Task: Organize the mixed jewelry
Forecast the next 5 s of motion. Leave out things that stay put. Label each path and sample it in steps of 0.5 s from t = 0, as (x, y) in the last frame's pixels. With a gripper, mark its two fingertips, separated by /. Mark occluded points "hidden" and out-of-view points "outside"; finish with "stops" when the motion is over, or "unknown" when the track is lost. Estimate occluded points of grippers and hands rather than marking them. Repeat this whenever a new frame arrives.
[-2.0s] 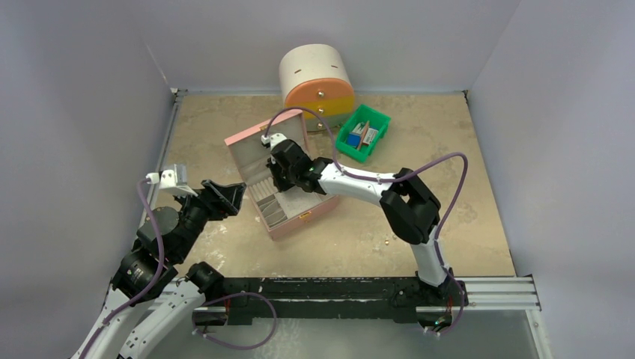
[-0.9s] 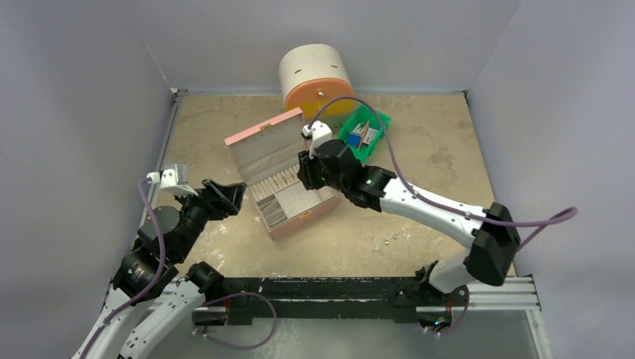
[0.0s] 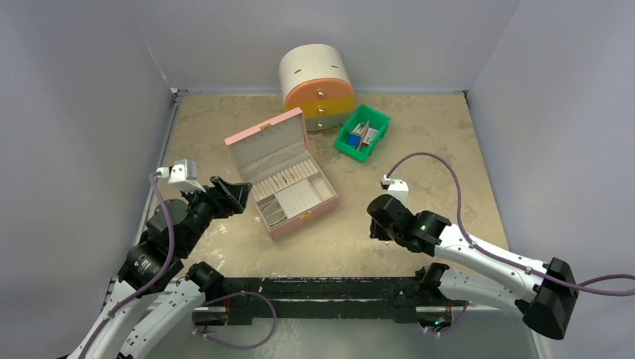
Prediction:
small pearl stud earring: (386, 242) hidden hidden hidden hidden (373, 235) (334, 214) (302, 204) (294, 200) stops
robot's left gripper: (228, 186)/(249, 183) (229, 186)/(250, 184) (229, 186)/(250, 184) (229, 186)/(250, 185) (229, 186)/(250, 185) (230, 187)/(251, 185) (252, 190)/(270, 192) (274, 192)/(288, 200) (292, 192)/(299, 200) (292, 192)/(296, 200) (291, 194)/(293, 200)
robot's right gripper: (372, 227)/(381, 227) (381, 238)/(386, 239) (389, 242)/(394, 244) (386, 239)/(391, 240) (388, 240)/(388, 240) (380, 234)/(380, 234) (335, 213)/(335, 213) (299, 203)/(299, 203) (290, 201)/(290, 201) stops

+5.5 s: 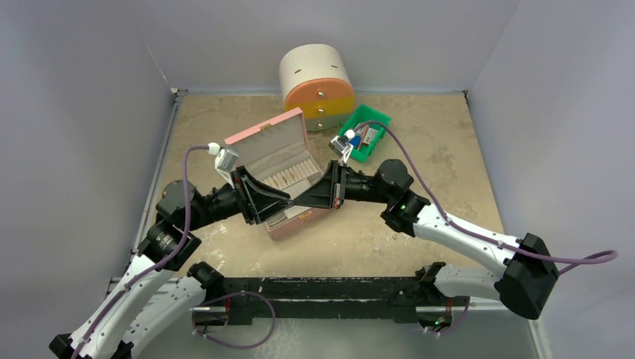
robot's left gripper: (290, 195)/(293, 200) (291, 196)/(292, 199) (291, 196)/(292, 198) (291, 197)/(292, 197) (290, 197)/(291, 198) (293, 187)/(295, 187) (289, 188)/(291, 189) (294, 198)/(295, 198) stops
robot's right gripper: (294, 200)/(294, 200) (294, 200)/(294, 200) (293, 200)/(293, 200) (293, 200)/(293, 200) (304, 205)/(305, 205) (332, 204)/(339, 203) (342, 208)/(350, 206) stops

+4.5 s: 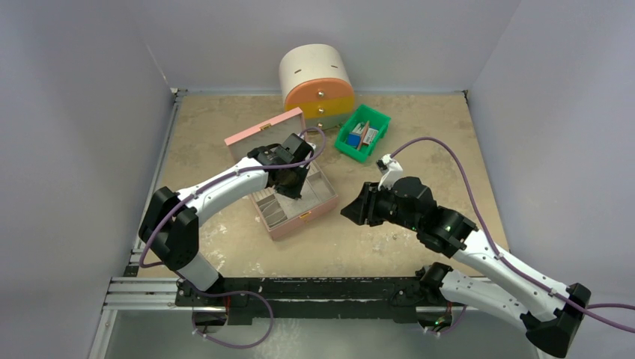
robot's right gripper: (342, 210)/(350, 209) (342, 212)/(351, 211) (341, 212)/(350, 211) (341, 212)/(349, 211) (340, 213)/(349, 212) (340, 213)/(349, 212) (340, 213)/(348, 212) (340, 213)/(348, 212) (340, 213)/(348, 212) (342, 214)/(351, 213) (362, 218)/(373, 218)

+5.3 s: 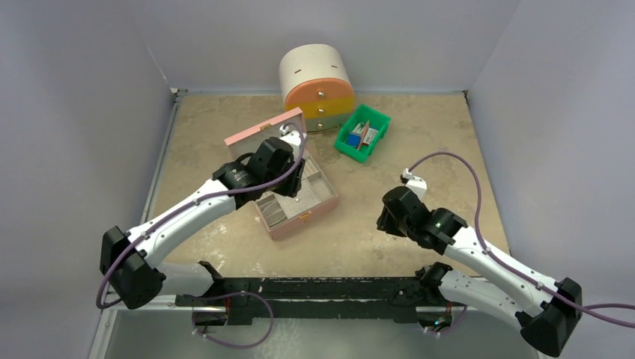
robot's right gripper: (379, 221)/(388, 223) (391, 231)/(399, 234) (392, 232)/(398, 236) (391, 232)/(392, 233) (387, 232)/(388, 233) (387, 225)/(389, 226) (392, 229)/(395, 230) (391, 233)/(394, 235) (391, 234)/(392, 235) (387, 232)/(387, 232) (357, 218)/(357, 218)

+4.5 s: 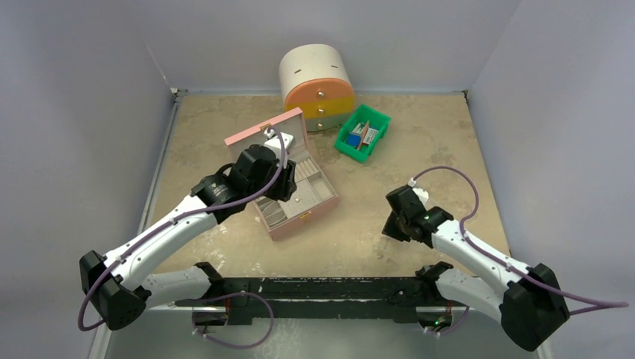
small pearl stud earring: hidden hidden (324, 210) (309, 206) (302, 201) (297, 202) (296, 203) (296, 203) (296, 202) (296, 201) hidden
robot's left gripper: (285, 183)/(295, 187) (287, 188)/(299, 194) (302, 195)/(311, 203) (301, 193)/(306, 206) (298, 195)/(302, 208) (297, 195)/(302, 209) (299, 201)/(301, 206) (299, 202)/(300, 206) (297, 201)/(298, 204) (296, 200)/(298, 203) (306, 193)/(308, 194)
robot's right gripper: (386, 232)/(386, 232) (355, 217)/(355, 217) (326, 207)/(326, 207) (313, 204)/(313, 204) (306, 199)/(306, 199) (299, 200)/(299, 200) (298, 202)/(298, 202) (298, 203)/(298, 203) (297, 202)/(298, 204) (312, 207)/(314, 208) (347, 206)/(352, 207)

